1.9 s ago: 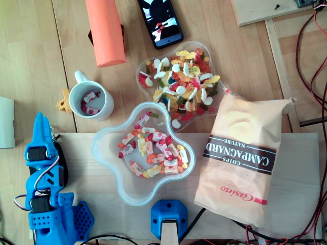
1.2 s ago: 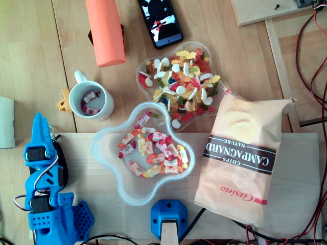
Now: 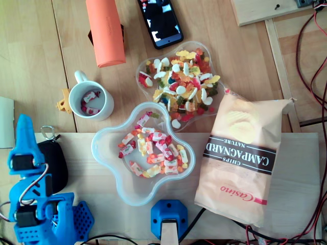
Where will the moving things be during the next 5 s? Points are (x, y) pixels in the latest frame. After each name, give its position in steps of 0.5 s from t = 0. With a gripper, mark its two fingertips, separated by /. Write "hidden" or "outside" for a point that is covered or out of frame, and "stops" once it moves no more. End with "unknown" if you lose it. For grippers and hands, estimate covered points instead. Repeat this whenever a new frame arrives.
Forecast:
gripper: (29, 114)/(26, 112) (89, 158)/(98, 156) (117, 175)/(127, 173) (139, 160)/(149, 158) (143, 158)/(152, 156) (150, 154)/(158, 152) (149, 155)/(157, 153) (150, 154)/(158, 153) (154, 151)/(163, 150) (157, 149)/(166, 147) (162, 148)/(171, 146)

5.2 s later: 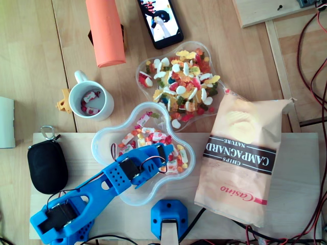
gripper: (163, 148)/(171, 146) (162, 148)/(171, 146) (162, 148)/(171, 146) (166, 155)/(175, 154) (164, 153)/(173, 150) (164, 152)/(172, 150) (163, 152)/(167, 151) (168, 149)/(172, 148) (162, 153)/(165, 152) (149, 133)/(152, 131) (100, 95)/(103, 92)

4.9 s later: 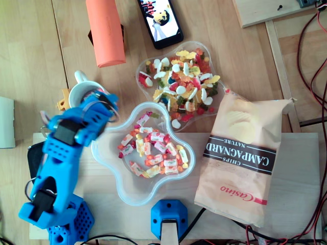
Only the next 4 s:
gripper: (108, 98)/(111, 96) (90, 99)/(93, 96) (91, 102)/(93, 99) (83, 100)/(86, 97) (83, 100)/(86, 97) (84, 100)/(88, 95) (57, 90)/(59, 84) (14, 106)/(11, 100) (25, 116)/(22, 115)

